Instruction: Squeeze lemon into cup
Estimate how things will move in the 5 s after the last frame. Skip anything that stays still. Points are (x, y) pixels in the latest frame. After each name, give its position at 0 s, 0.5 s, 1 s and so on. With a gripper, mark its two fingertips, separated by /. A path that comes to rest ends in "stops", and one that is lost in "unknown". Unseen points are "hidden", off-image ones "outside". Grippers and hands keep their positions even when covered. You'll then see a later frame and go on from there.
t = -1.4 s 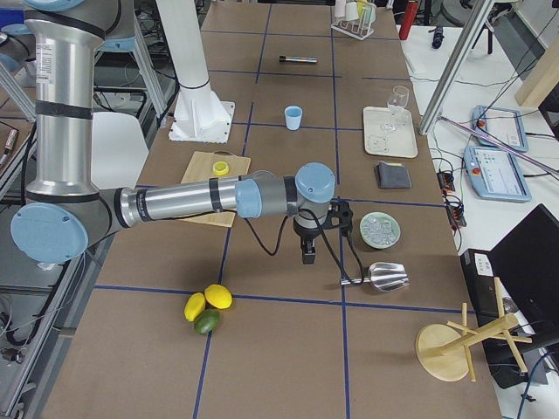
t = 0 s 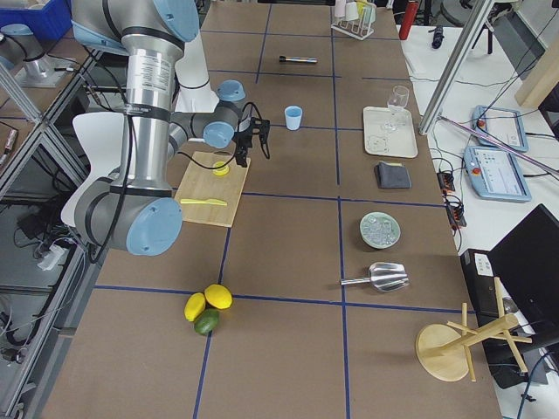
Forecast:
lemon slice: (221, 166) (221, 166) (221, 166) (221, 166) (221, 166) (221, 165) (221, 164) (222, 163) (229, 154) (239, 141) (269, 121)
robot's right gripper: (249, 148)/(245, 166) (242, 150)/(236, 167) (237, 155)/(230, 171) (230, 159)/(223, 174) (225, 161)/(218, 176) (223, 160)/(217, 175) (222, 162)/(218, 172) (222, 161)/(218, 170) (222, 158)/(218, 168) (239, 139)/(234, 150) (271, 117)/(266, 127)

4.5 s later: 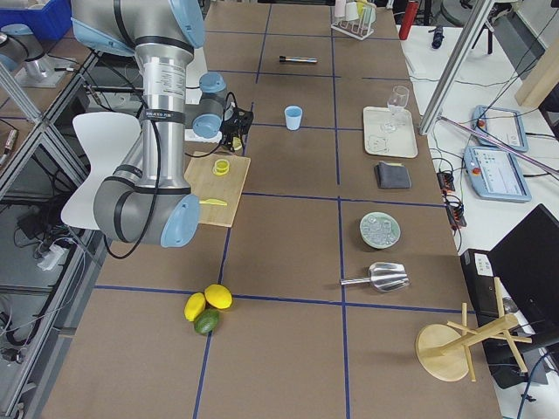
lemon slice: (237, 143) (267, 123) (293, 106) (298, 105) hidden hidden hidden hidden hidden hidden hidden
robot's left gripper: outside outside outside outside outside outside (320, 19)/(319, 24) (312, 43)/(311, 51) (309, 52)/(308, 59) (309, 55)/(308, 62) (309, 58)/(308, 61)
robot's right gripper: (237, 141)/(232, 152) (268, 119)/(263, 129) (294, 104)/(289, 114) (299, 102)/(294, 111) (297, 104)/(291, 114) (294, 102)/(287, 116) (293, 121)/(286, 138) (298, 145)/(292, 163) stops

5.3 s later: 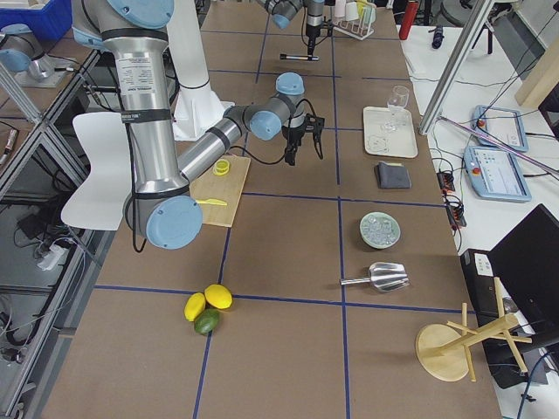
metal muddler with black tip: (299, 58) (301, 59) (303, 61) (307, 69) hidden hidden hidden hidden hidden (305, 77) (314, 75)
robot's left gripper: (310, 57)/(309, 59) (313, 55)/(311, 57) (311, 59)/(307, 60) (321, 58)/(316, 58) (314, 71)/(311, 73) (311, 80)/(308, 83) (308, 87)/(305, 90) (305, 93)/(302, 96) (305, 86)/(301, 89) (311, 66)/(307, 69) (323, 60)/(319, 64)
robot's right gripper: (298, 147)/(292, 165) (298, 147)/(292, 166) (301, 154)/(294, 172) (303, 158)/(296, 177) stops

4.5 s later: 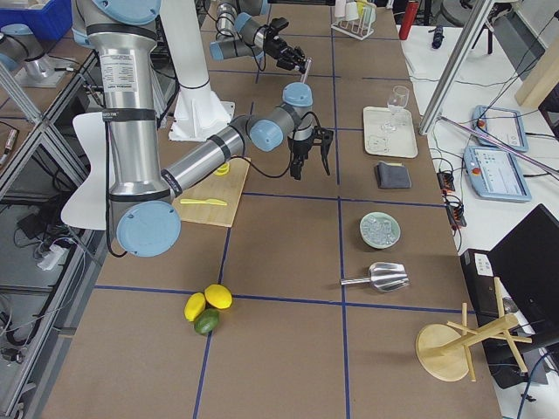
metal muddler with black tip: (304, 77) (313, 75) (322, 73) (324, 65) (322, 54) (313, 44) (308, 45) (305, 49) (303, 52) stops
robot's left gripper: (310, 67)/(306, 70) (322, 60)/(318, 64) (330, 62)/(327, 66) (337, 58)/(334, 61) (334, 48)/(333, 51) (324, 40)/(324, 42) (319, 43)/(319, 46) (316, 46)/(316, 49) (313, 52)/(312, 55) stops

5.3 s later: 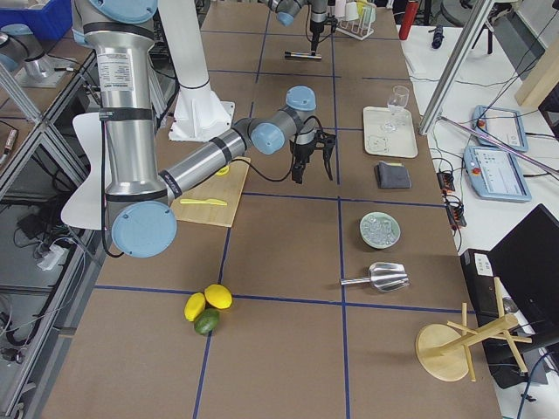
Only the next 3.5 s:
robot's left gripper: (315, 45)/(313, 54) (322, 10)/(318, 18) outside outside stops
robot's right gripper: (306, 164)/(299, 183) (318, 187)/(314, 210) (322, 226)/(323, 252) (320, 241)/(322, 269) (319, 244)/(320, 272) (314, 246)/(315, 274) (311, 246)/(313, 274) (307, 247)/(308, 276)

